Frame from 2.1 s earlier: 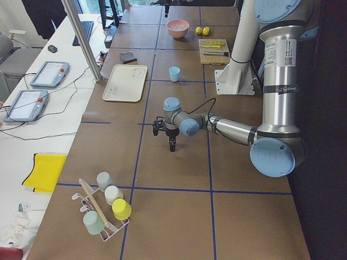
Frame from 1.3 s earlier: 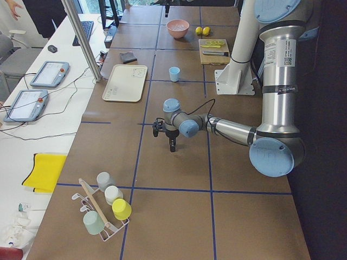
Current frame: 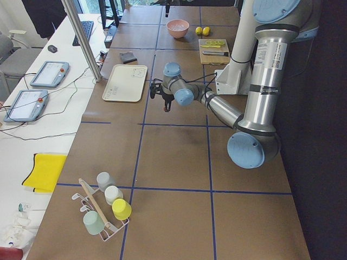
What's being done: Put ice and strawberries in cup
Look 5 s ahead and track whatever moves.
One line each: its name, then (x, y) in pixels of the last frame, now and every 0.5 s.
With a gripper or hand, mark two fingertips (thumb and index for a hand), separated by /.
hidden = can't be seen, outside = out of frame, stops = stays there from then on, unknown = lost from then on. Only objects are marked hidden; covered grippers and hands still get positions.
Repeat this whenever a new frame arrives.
right black gripper: (167, 112)/(167, 110) (170, 95)/(170, 93) (174, 78)/(174, 76) (174, 71)/(174, 70) (172, 75)/(172, 73) (169, 80)/(170, 77) (161, 111)/(159, 108) (161, 136)/(159, 133) (163, 160)/(161, 156) (164, 179)/(163, 175) (163, 186)/(162, 182)

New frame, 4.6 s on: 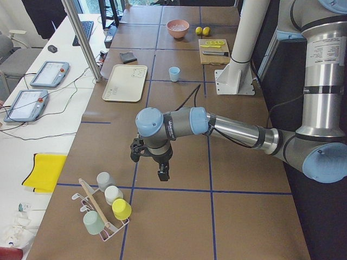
right black gripper: (164, 181)/(163, 177) (163, 188)/(162, 184) (162, 194)/(161, 190) (161, 194)/(161, 190) (161, 194)/(161, 190) (161, 194)/(161, 189) (161, 194)/(160, 189) (162, 195)/(161, 191) stops
human hand on the left: outside outside outside outside (60, 6)/(58, 7) outside outside (62, 11)/(60, 14) outside outside (28, 18)/(29, 22)

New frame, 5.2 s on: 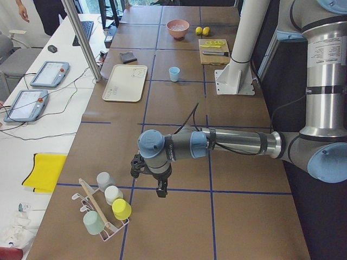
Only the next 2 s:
right black gripper: (162, 197)/(161, 193) (158, 192)/(157, 188) (156, 193)/(155, 188) (154, 194)/(153, 190) (152, 196)/(152, 191)
human hand on the left: (28, 18)/(29, 22) (52, 4)/(52, 8) outside outside outside

